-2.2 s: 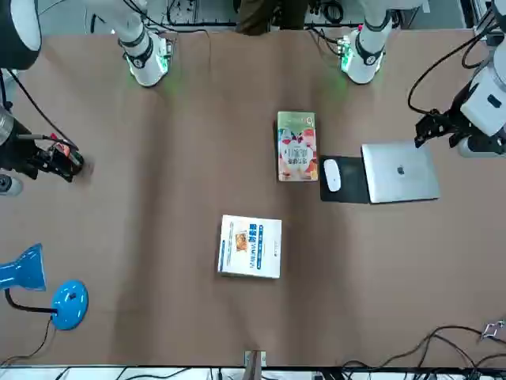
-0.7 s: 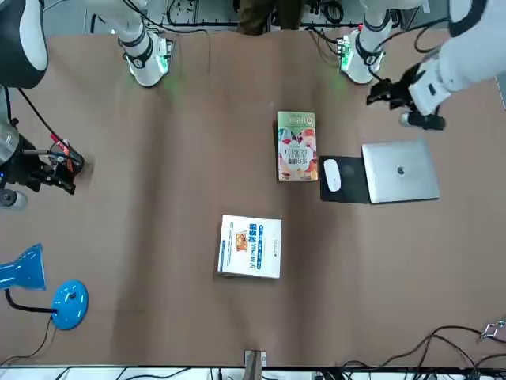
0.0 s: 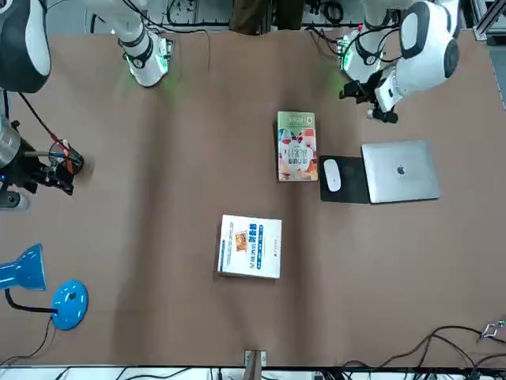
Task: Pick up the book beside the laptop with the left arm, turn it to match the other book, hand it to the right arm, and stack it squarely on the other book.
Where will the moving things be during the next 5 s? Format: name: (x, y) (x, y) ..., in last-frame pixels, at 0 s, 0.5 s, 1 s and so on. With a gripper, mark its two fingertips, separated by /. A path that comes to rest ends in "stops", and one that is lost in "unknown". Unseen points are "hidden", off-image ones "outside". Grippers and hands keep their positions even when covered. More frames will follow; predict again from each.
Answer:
colorful book with green band: (296, 146) (296, 146) (296, 146) (296, 146) (296, 146) (296, 146) (296, 147) (295, 150) (292, 155) (290, 162) (293, 173)
left gripper: (71, 194)/(74, 182) (71, 195)/(74, 182) (72, 194)/(74, 182) (73, 193)/(75, 181) (72, 193)/(74, 181) (73, 193)/(75, 181) (80, 194)/(83, 181) (79, 195)/(82, 181) (69, 195)/(71, 180) (76, 190)/(78, 175) (76, 185)/(78, 171)
right gripper: (340, 98)/(345, 88) (320, 110)/(326, 101) (316, 116)/(321, 108) (312, 122)/(317, 115) (309, 125)/(314, 118) (306, 127)/(312, 120) (303, 130)/(308, 123) (303, 134)/(307, 127) (305, 137)/(307, 132) (304, 143)/(306, 139) (306, 150)/(308, 145)

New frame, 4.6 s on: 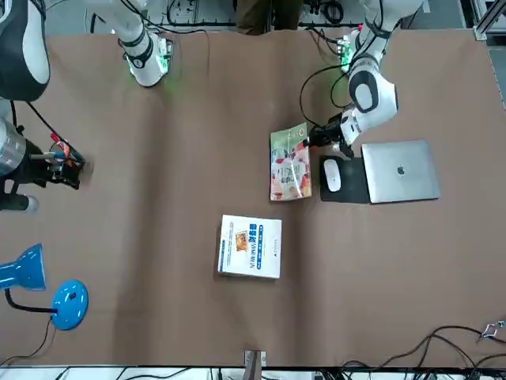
colorful book with green band: (290, 164) (294, 176) (296, 193) (295, 213) (291, 236) (279, 240) (262, 233) (261, 233) (261, 233) (259, 232) (256, 230)
left gripper: (77, 188)/(80, 173) (75, 184)/(77, 170) (73, 184)/(76, 170) (84, 191)/(86, 177) (111, 206)/(115, 195) (134, 219)/(139, 210) (150, 228)/(155, 219) (153, 228)/(157, 220) stops
right gripper: (304, 144)/(307, 140) (307, 151)/(308, 146) (311, 165)/(313, 161) (313, 187)/(314, 183) (311, 214)/(312, 210) (301, 225)/(302, 221) (284, 224)/(285, 220) (285, 229)/(286, 225) (286, 234)/(288, 230) (284, 236)/(285, 232) (281, 238)/(282, 234)

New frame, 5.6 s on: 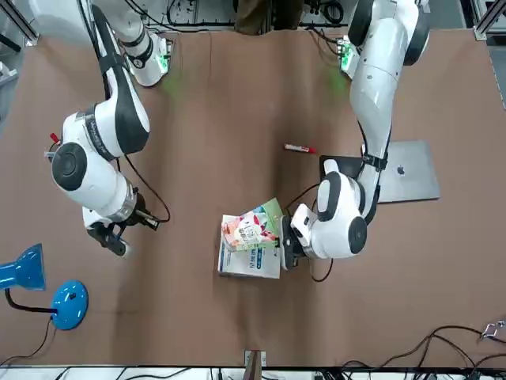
colorful book with green band: (253, 227) (252, 225) (252, 225) (253, 227) (254, 229) (255, 229) (256, 229) (256, 229) (257, 230) (257, 233) (254, 237)
left gripper: (155, 230)/(159, 222) (161, 229)/(166, 221) (176, 229)/(181, 221) (191, 232)/(196, 224) (206, 234)/(212, 225) (232, 233)/(238, 225) (259, 232)/(265, 224) (269, 237)/(275, 230) (269, 241)/(275, 234) (267, 247)/(274, 238) (263, 253)/(268, 245)
right gripper: (277, 239)/(278, 235) (275, 237)/(277, 233) (274, 236)/(276, 232) (273, 236)/(274, 230) (284, 230)/(286, 221) (315, 217)/(320, 204) (347, 203)/(353, 186) (392, 184)/(395, 163) (424, 161)/(427, 140) (422, 156)/(425, 138) (422, 166)/(425, 146)

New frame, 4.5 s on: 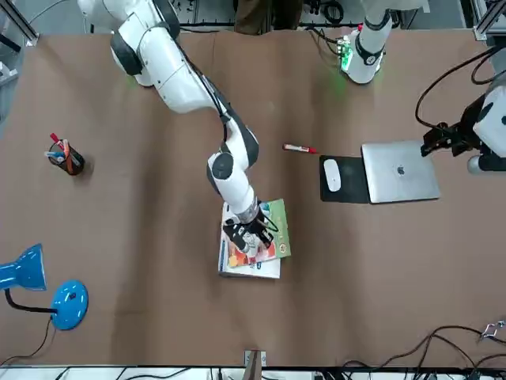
colorful book with green band: (257, 233) (254, 237) (253, 240) (252, 244) stops
left gripper: (267, 247)/(274, 238) (263, 253)/(268, 245) (262, 256)/(267, 247) (260, 260)/(265, 251) (261, 260)/(266, 251) (235, 260)/(240, 250) (210, 260)/(214, 249) (147, 248)/(150, 233) (76, 224)/(78, 206) (50, 202)/(52, 183) (54, 184)/(56, 164)
right gripper: (422, 156)/(425, 138) (422, 166)/(425, 146) (421, 169)/(423, 150) stops

